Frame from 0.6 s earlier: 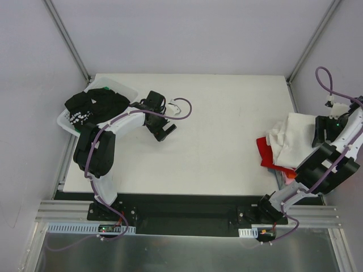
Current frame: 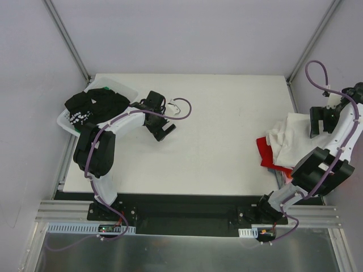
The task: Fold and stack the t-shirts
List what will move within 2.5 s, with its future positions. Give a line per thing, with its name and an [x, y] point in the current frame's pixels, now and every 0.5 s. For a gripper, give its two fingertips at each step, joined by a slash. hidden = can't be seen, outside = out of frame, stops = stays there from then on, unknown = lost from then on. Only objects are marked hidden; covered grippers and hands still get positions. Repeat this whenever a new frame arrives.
robot's left gripper: [152, 124]/[163, 139] [151, 123]/[162, 138] [150, 116]/[162, 130] [143, 104]/[159, 116] [134, 97]/[152, 106] [129, 94]/[148, 102]
robot's right gripper: [311, 137]/[335, 137] [314, 124]/[340, 121] [291, 127]/[314, 122] [243, 120]/[262, 111] [219, 122]/[235, 111] [217, 120]/[233, 109]

